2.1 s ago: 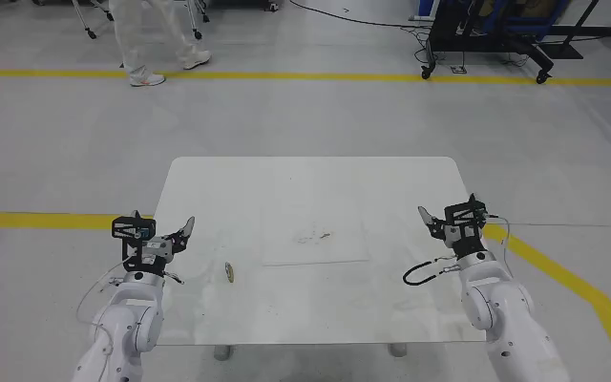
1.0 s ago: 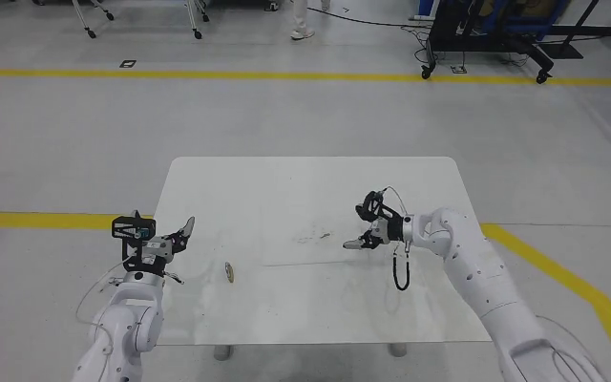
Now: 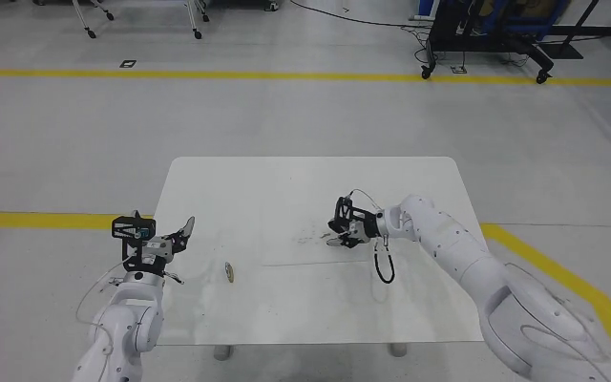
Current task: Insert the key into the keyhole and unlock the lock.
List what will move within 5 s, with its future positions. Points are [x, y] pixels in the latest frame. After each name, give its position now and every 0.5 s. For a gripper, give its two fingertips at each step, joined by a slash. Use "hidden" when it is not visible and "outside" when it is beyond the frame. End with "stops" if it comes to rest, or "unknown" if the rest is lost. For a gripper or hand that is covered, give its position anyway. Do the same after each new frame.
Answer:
small silver key: [325, 236] [324, 235] [327, 230] [335, 220] [333, 221] [324, 226] [314, 227] [298, 225] [289, 223] stops
robot's left gripper: [137, 213]/[198, 220] [137, 213]/[198, 220] [137, 213]/[198, 220] [137, 213]/[198, 220] [139, 212]/[201, 219] [209, 203]/[270, 232] [222, 207]/[271, 229] [256, 213]/[257, 220] [273, 221]/[279, 228] [273, 220]/[280, 227] [279, 224]/[279, 224]
robot's right gripper: [327, 246]/[330, 227] [323, 235]/[324, 235] [329, 230]/[329, 230] [340, 219]/[340, 219] [334, 222]/[334, 221] [327, 227]/[327, 227] [316, 231]/[316, 231] [302, 227]/[302, 226] [287, 228]/[287, 227] [287, 222]/[287, 221] [289, 221]/[289, 221]

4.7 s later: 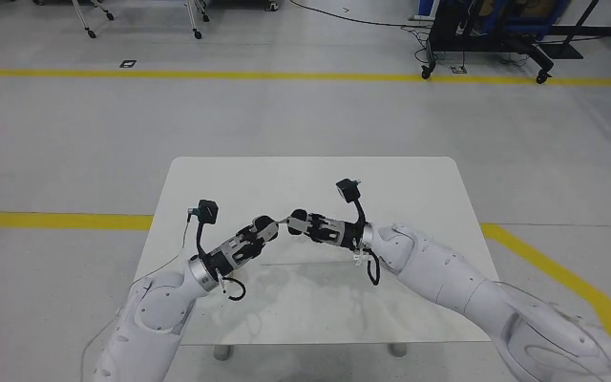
small silver key: [284, 222] [287, 222] [287, 224] [283, 228] [282, 228] [280, 228] [275, 224] [282, 242] [287, 247] [292, 251] [308, 237]
robot's left gripper: [277, 223]/[279, 225] [279, 224]/[279, 224] [271, 219]/[278, 229] [278, 225]/[283, 230] [282, 228]/[283, 229] [281, 227]/[281, 227] [274, 222]/[274, 222] [281, 239]/[281, 239] [290, 247]/[290, 248] [292, 249]/[292, 249] [280, 233]/[287, 241]
robot's right gripper: [287, 221]/[287, 220] [291, 221]/[291, 220] [290, 224]/[289, 224] [284, 229]/[284, 229] [284, 228]/[284, 228] [282, 230]/[282, 230] [294, 237]/[285, 226] [308, 245]/[304, 225] [295, 253]/[293, 247] [292, 251]/[292, 250] [301, 241]/[301, 241]

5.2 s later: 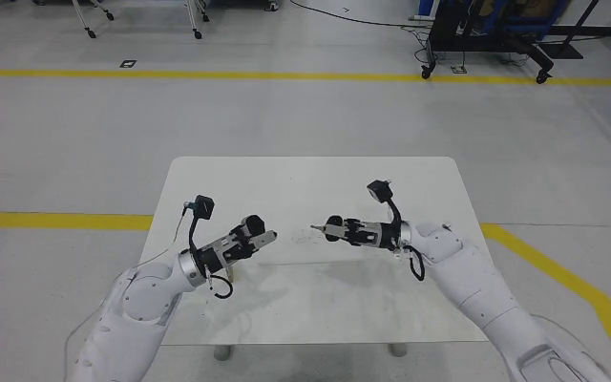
small silver key: [319, 228] [352, 217] [352, 217] [352, 217] [352, 217] [352, 217] [351, 217] [333, 199] [332, 192] [331, 186] [330, 182]
brass padlock: [229, 272] [229, 272] [229, 272] [229, 272] [231, 271] [237, 265] [242, 257] [260, 249] [268, 238] [277, 226] [282, 220]
robot's left gripper: [262, 223]/[274, 236] [255, 221]/[271, 239] [197, 253]/[243, 285] [220, 261]/[246, 277] [233, 266]/[234, 266] [236, 258]/[237, 259] [241, 250]/[241, 250] [261, 240]/[262, 240] [273, 237]/[273, 237] [286, 214]/[286, 214] [286, 214]/[286, 214]
robot's right gripper: [324, 228]/[323, 228] [357, 218]/[357, 218] [357, 218]/[357, 218] [357, 218]/[357, 218] [357, 218]/[357, 218] [357, 218]/[357, 218] [356, 218]/[356, 218] [338, 201]/[338, 200] [337, 194]/[337, 194] [335, 186]/[335, 186] [335, 186]/[335, 186]

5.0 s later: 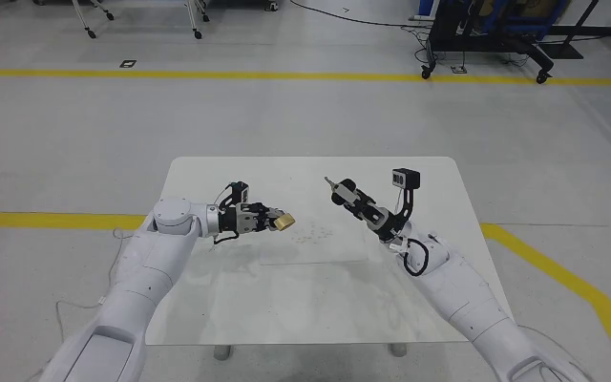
small silver key: [330, 182] [305, 209] [310, 222] [295, 228] [296, 223] [300, 222] [301, 221] [298, 221] [295, 221] [307, 203] [313, 203]
brass padlock: [282, 220] [284, 217] [284, 217] [286, 215] [284, 212] [285, 213] [287, 214] [285, 213] [282, 213] [279, 204] [292, 199]
robot's left gripper: [286, 214]/[286, 214] [289, 211]/[289, 210] [289, 212]/[289, 211] [291, 210]/[291, 210] [288, 207]/[288, 206] [287, 207]/[287, 206] [288, 209]/[288, 208] [290, 211]/[290, 210] [285, 205]/[285, 205] [285, 196]/[285, 196] [293, 195]/[293, 194]
robot's right gripper: [335, 186]/[335, 186] [310, 211]/[310, 211] [315, 223]/[315, 223] [300, 230]/[300, 230] [300, 224]/[300, 224] [303, 222]/[303, 223] [305, 220]/[305, 221] [302, 217]/[302, 218] [299, 216]/[299, 216] [315, 198]/[315, 199] [318, 199]/[318, 199]

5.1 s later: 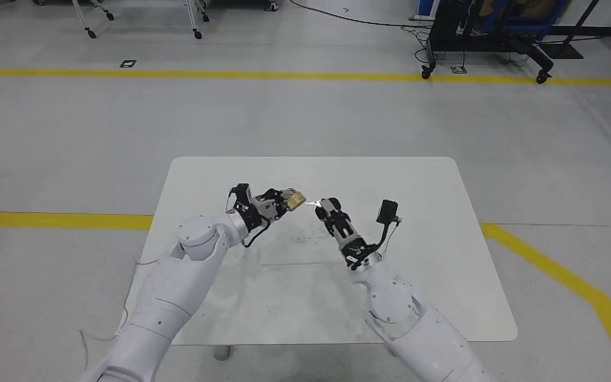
small silver key: [314, 203] [338, 205] [328, 205] [316, 203] stops
brass padlock: [294, 199] [301, 196] [296, 190] [297, 188] [300, 190] stops
robot's left gripper: [297, 191]/[297, 191] [306, 189]/[306, 189] [296, 178]/[296, 178] [297, 180]/[297, 179] [299, 182]/[299, 181] [301, 183]/[301, 182] [302, 184]/[302, 183] [302, 183]/[302, 183] [296, 180]/[296, 179] [300, 182]/[300, 182] [302, 184]/[302, 184]
robot's right gripper: [323, 199]/[323, 199] [349, 203]/[349, 203] [337, 201]/[337, 202] [322, 204]/[322, 204] [323, 201]/[323, 201] [323, 201]/[323, 202] [326, 200]/[326, 201] [322, 200]/[322, 201] stops

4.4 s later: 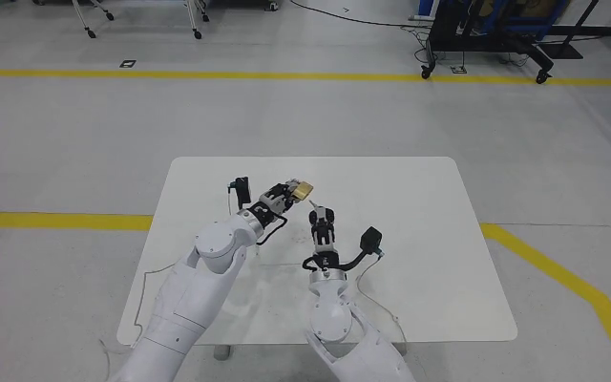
brass padlock: [301, 189] [302, 191] [303, 192] [301, 193] [300, 195] [300, 196] [305, 198] [305, 198] [306, 199] stops
robot's left gripper: [300, 182]/[300, 182] [301, 183]/[301, 183] [302, 184]/[302, 184] [306, 187]/[306, 186] [302, 186]/[302, 185] [301, 187]/[301, 187] [306, 189]/[307, 189] [307, 189]/[307, 189] [310, 190]/[310, 190] [312, 192]/[312, 191] [315, 191]/[315, 191]
robot's right gripper: [321, 207]/[321, 207] [320, 203]/[320, 204] [320, 204]/[321, 204] [316, 205]/[316, 205] [313, 196]/[320, 216] [320, 198]/[312, 228] [325, 204]/[308, 239] [331, 205]/[308, 235] [318, 209]/[313, 215] [316, 208]/[315, 210] [316, 206]/[316, 207]

